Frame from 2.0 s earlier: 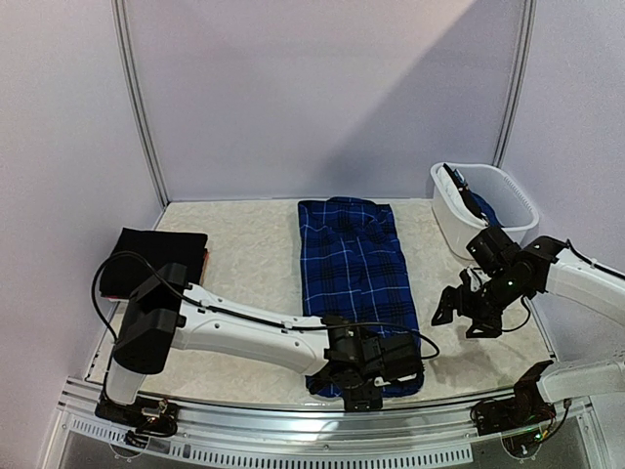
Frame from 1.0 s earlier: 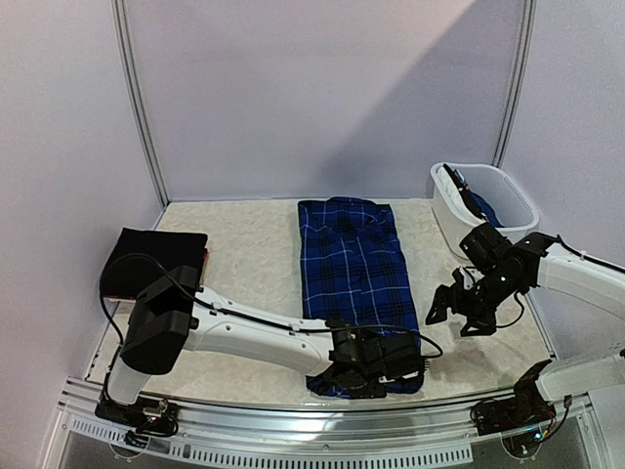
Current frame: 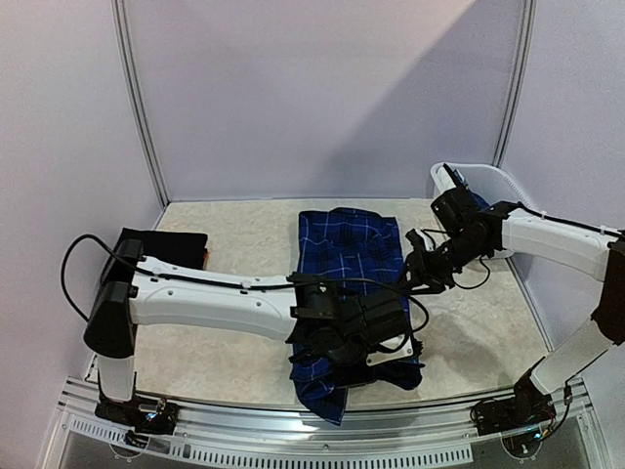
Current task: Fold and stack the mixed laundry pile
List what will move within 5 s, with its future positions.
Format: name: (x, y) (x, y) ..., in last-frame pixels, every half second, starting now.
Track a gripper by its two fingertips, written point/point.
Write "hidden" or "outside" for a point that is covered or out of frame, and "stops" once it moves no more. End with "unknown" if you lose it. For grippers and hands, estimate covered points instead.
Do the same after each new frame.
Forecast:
blue plaid shirt: (353, 309) (350, 316) (350, 310) (351, 299) (352, 295) (352, 295) (352, 292) stops
robot's left gripper: (366, 371)/(366, 371) (365, 367)/(365, 367) (359, 337)/(359, 338) (359, 295)/(359, 296) (358, 282)/(358, 282) (364, 285)/(364, 286) (360, 279)/(361, 283) (350, 234)/(367, 269) (284, 212)/(315, 237) (273, 271)/(298, 287) (295, 291)/(318, 308)
robot's right gripper: (394, 288)/(406, 293) (359, 304)/(359, 304) (352, 323)/(352, 323) (361, 349)/(361, 349) (389, 296)/(390, 296) (441, 298)/(442, 299) (444, 303)/(445, 303) (431, 282)/(433, 283) (403, 260)/(409, 262) (353, 277)/(358, 278) (339, 294)/(343, 295)

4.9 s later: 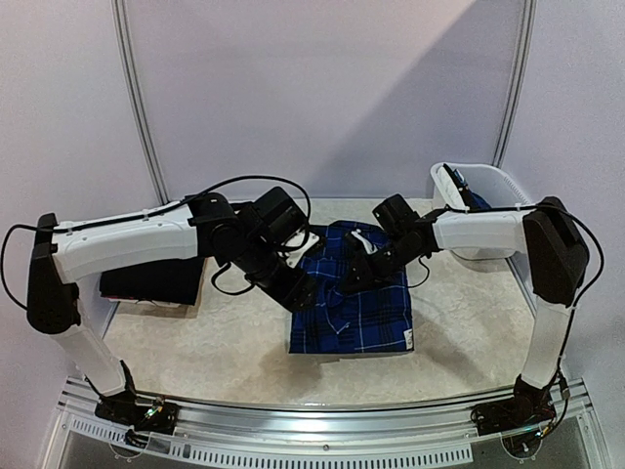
robot's left gripper: (291, 290)/(314, 306) (305, 311)/(327, 329) (304, 308)/(328, 326) (313, 304)/(332, 328) (320, 305)/(332, 332) (321, 313)/(321, 343) (331, 307)/(320, 335) (337, 307)/(324, 328) (324, 309)/(324, 309) (327, 271)/(327, 271) (330, 258)/(330, 258)
robot's right gripper: (340, 290)/(344, 291) (346, 294)/(350, 296) (344, 289)/(350, 292) (368, 274)/(377, 276) (390, 294)/(402, 295) (390, 308)/(403, 310) (390, 309)/(403, 311) (390, 311)/(403, 313) stops

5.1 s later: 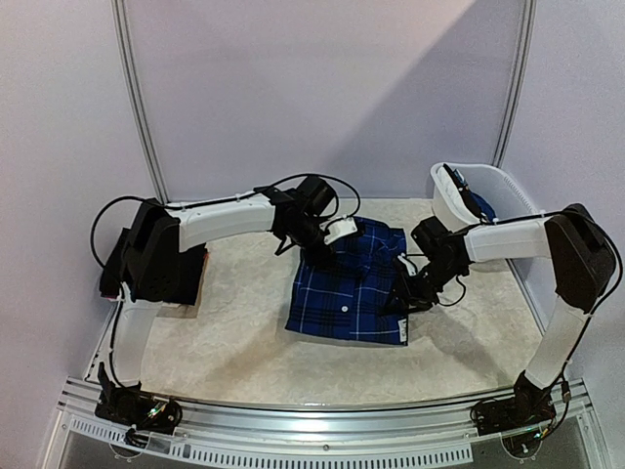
blue plaid shirt: (352, 282) (352, 281) (352, 281) (352, 281) (352, 282) (353, 282) (357, 290) (361, 299) (367, 311) (374, 328) (377, 335)
robot's left gripper: (331, 256)/(331, 256) (314, 231)/(334, 259) (260, 250)/(293, 250) (268, 303)/(298, 303) (274, 316)/(301, 317) (288, 327)/(304, 327) (306, 333)/(306, 333) (308, 342)/(308, 342) (308, 337)/(308, 337) (308, 355)/(312, 356) (305, 351)/(325, 388)
robot's right gripper: (385, 310)/(398, 313) (380, 290)/(395, 293) (396, 309)/(425, 320) (392, 324)/(415, 338) (396, 334)/(404, 339) (398, 337)/(399, 338) (404, 339)/(404, 339) (418, 340)/(419, 340) (437, 330)/(438, 330) (443, 355)/(443, 355) (443, 376)/(457, 388)

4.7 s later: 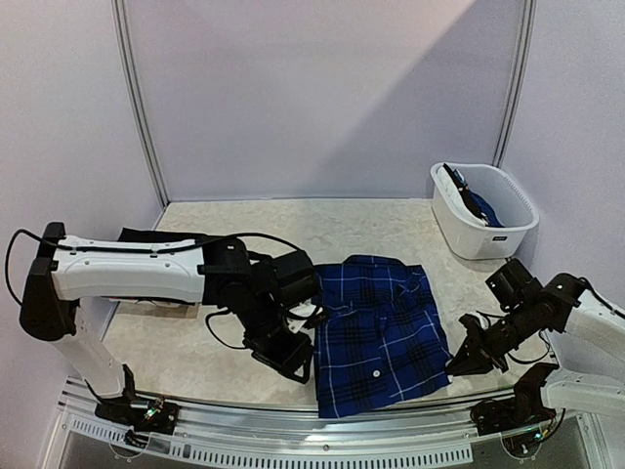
blue plaid shirt: (377, 335) (377, 335) (377, 335) (374, 325) (370, 313) (370, 312) (369, 310) (368, 312) (364, 323) (363, 328) (364, 331)
robot's left gripper: (290, 371)/(307, 381) (342, 352)/(356, 395) (383, 397)/(384, 428) (372, 378)/(374, 404) (360, 356)/(364, 387) (370, 359)/(373, 390) (372, 360)/(373, 375) (365, 369)/(365, 370) (368, 361)/(368, 362) (361, 340)/(361, 340) (369, 309)/(370, 310)
robot's right gripper: (447, 373)/(448, 373) (448, 360)/(470, 376) (450, 313)/(473, 328) (451, 311)/(473, 326) (451, 303)/(473, 318) (447, 298)/(469, 314) (444, 286)/(467, 301) (415, 271)/(420, 275) (366, 294)/(367, 295) (361, 350)/(362, 350) (362, 358)/(362, 358)

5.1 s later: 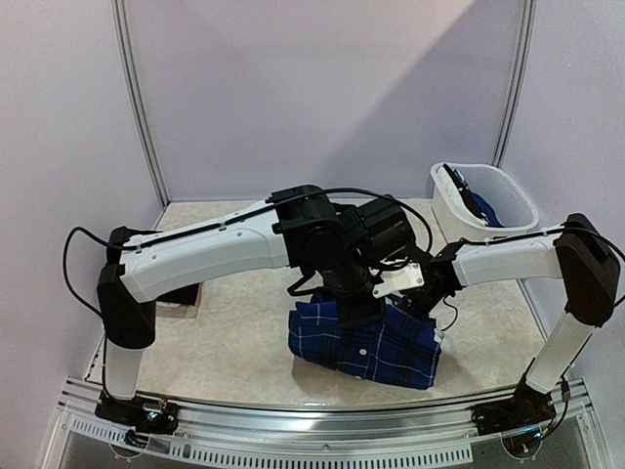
blue plaid shirt: (365, 333) (370, 335) (372, 333) (377, 333) (377, 328) (376, 326) (374, 327) (364, 329) (361, 329) stops
robot's left gripper: (374, 311)/(374, 312) (382, 304)/(382, 304) (382, 299)/(382, 300) (389, 301)/(390, 302) (375, 269)/(388, 294) (356, 247)/(375, 264) (332, 292)/(347, 302) (310, 321)/(323, 329) (326, 302)/(342, 310) (333, 340)/(345, 347) (321, 344)/(332, 351)
robot's right gripper: (369, 354)/(369, 354) (415, 297)/(416, 297) (440, 294)/(440, 294) (450, 289)/(451, 289) (448, 274)/(451, 275) (428, 291)/(435, 294) (408, 323)/(415, 325) (405, 326)/(413, 329) (394, 317)/(401, 320) (388, 357)/(395, 360) (393, 359)/(400, 361)

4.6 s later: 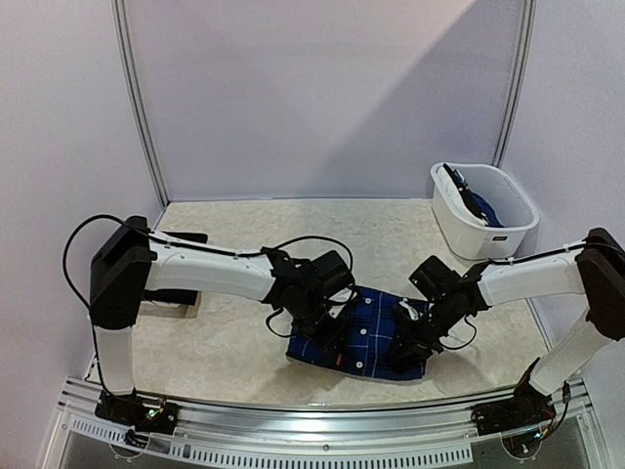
blue plaid shirt: (359, 334) (359, 334) (359, 333) (359, 332) (357, 330) (355, 328) (355, 329) (355, 331) (346, 336) stops
robot's left gripper: (331, 344)/(343, 351) (318, 340)/(329, 347) (332, 287)/(346, 293) (322, 297)/(335, 302) (316, 303)/(329, 308) (301, 293)/(315, 298) (309, 325)/(322, 332) (312, 344)/(325, 351) (311, 357)/(324, 365) (250, 320)/(293, 336) (269, 298)/(297, 311)
robot's right gripper: (387, 360)/(394, 363) (398, 355)/(406, 357) (402, 304)/(412, 307) (407, 306)/(416, 309) (404, 310)/(412, 313) (396, 278)/(404, 280) (406, 320)/(414, 322) (410, 346)/(419, 348) (400, 338)/(409, 340) (405, 340)/(414, 342) (406, 318)/(417, 319)

